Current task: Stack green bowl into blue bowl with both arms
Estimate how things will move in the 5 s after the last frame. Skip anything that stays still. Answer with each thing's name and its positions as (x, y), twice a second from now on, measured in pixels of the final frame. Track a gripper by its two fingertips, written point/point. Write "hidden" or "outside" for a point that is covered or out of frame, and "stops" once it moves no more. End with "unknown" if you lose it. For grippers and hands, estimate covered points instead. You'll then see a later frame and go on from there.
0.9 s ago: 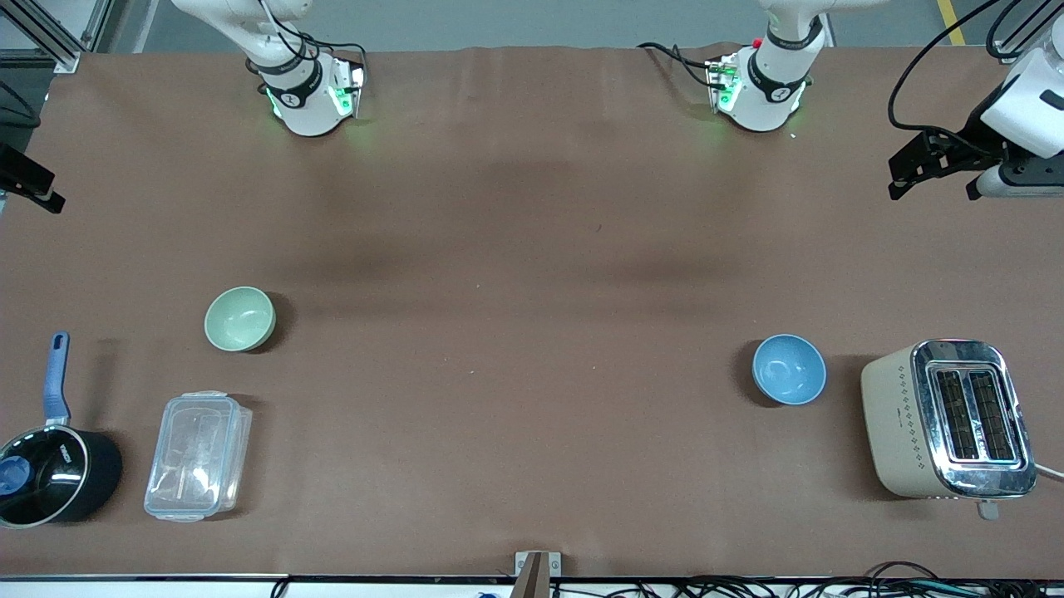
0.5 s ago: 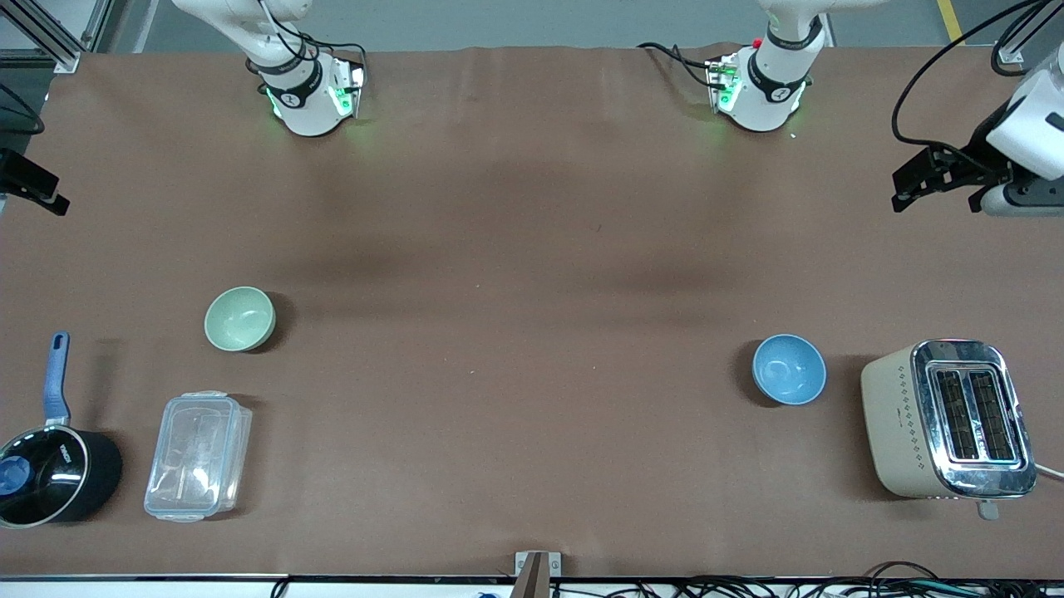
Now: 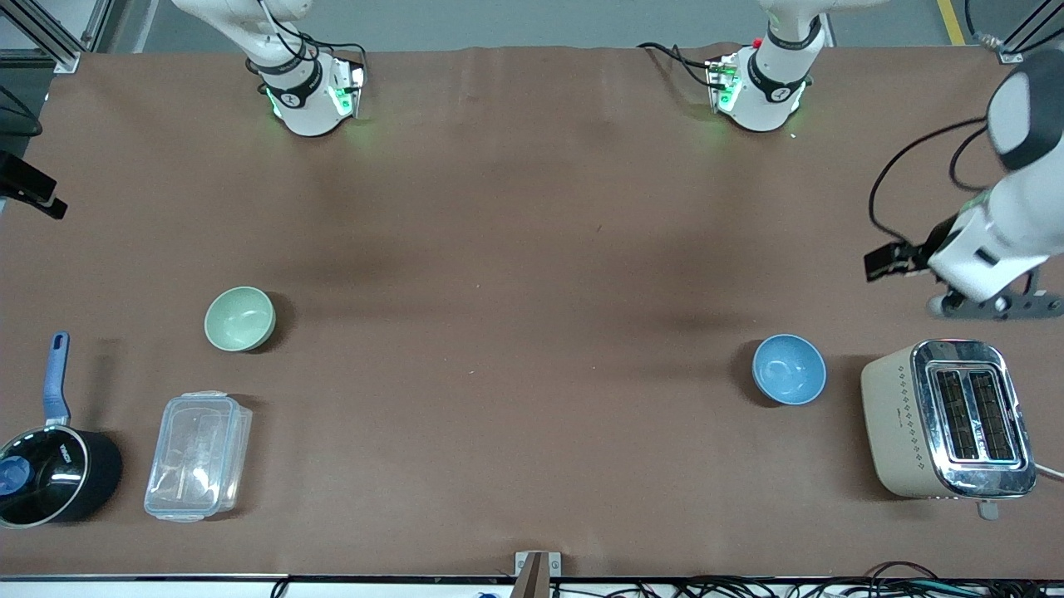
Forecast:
green bowl: (239, 319) (239, 319) (239, 319) (239, 319) (239, 319) (239, 319) (239, 319) (237, 324) (264, 330) (315, 326) (387, 308)
blue bowl: (788, 369) (788, 369) (788, 369) (788, 369) (785, 364) (708, 354) (617, 334) (542, 305) (515, 298) stops
robot's left gripper: (872, 275)/(935, 275) (823, 336)/(876, 337) (801, 358)/(846, 359) (807, 363)/(838, 363) (815, 367)/(818, 367) (760, 370)/(762, 370) (649, 331)/(652, 330) (560, 293)/(562, 292) (541, 292)/(543, 292) (537, 307)/(556, 303) (623, 330)/(674, 312)
robot's right gripper: outside/(60, 213) (45, 237)/(98, 243) (134, 267)/(174, 274) (188, 288)/(224, 294) (197, 298)/(227, 302) (195, 308)/(218, 311) (211, 323)/(230, 324) (221, 325)/(222, 325) (233, 336)/(235, 336) (292, 327)/(293, 327) (367, 305)/(369, 305)

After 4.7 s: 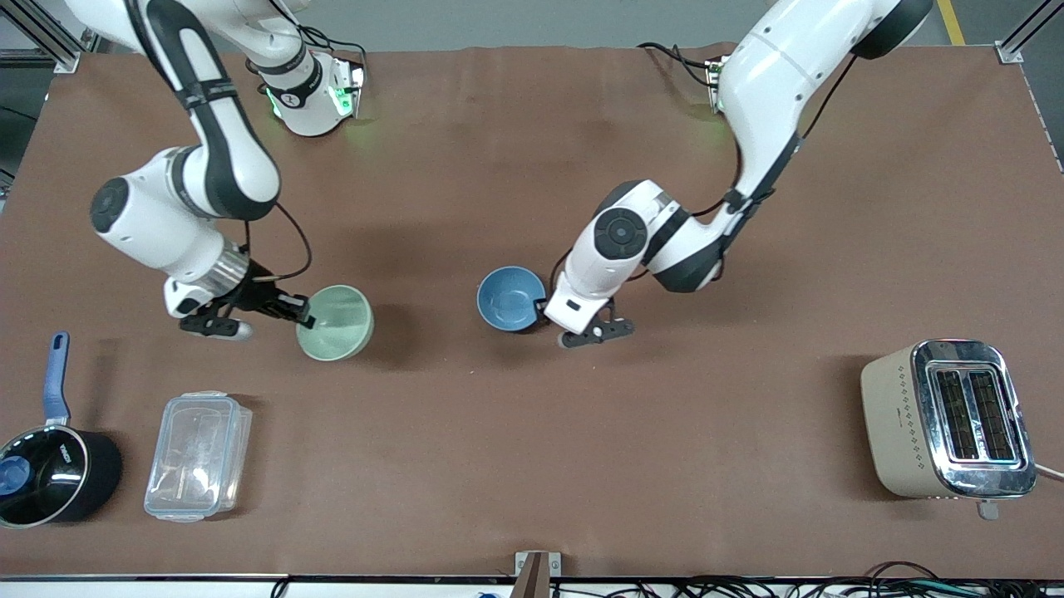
green bowl: (334, 322) (413, 301) (492, 280) (502, 287) (510, 295) stops
robot's left gripper: (549, 321)/(579, 315) (665, 324)/(720, 304) (793, 292)/(861, 279) (872, 234)/(943, 229) (883, 212)/(953, 210) stops
robot's right gripper: (313, 322)/(314, 323) (390, 296)/(392, 296) (461, 275)/(463, 276) (477, 278)/(479, 278) (479, 288)/(481, 289) (463, 286)/(486, 293) (291, 239)/(341, 252) (102, 232)/(154, 241) outside/(15, 242) outside/(51, 222) outside/(58, 223)

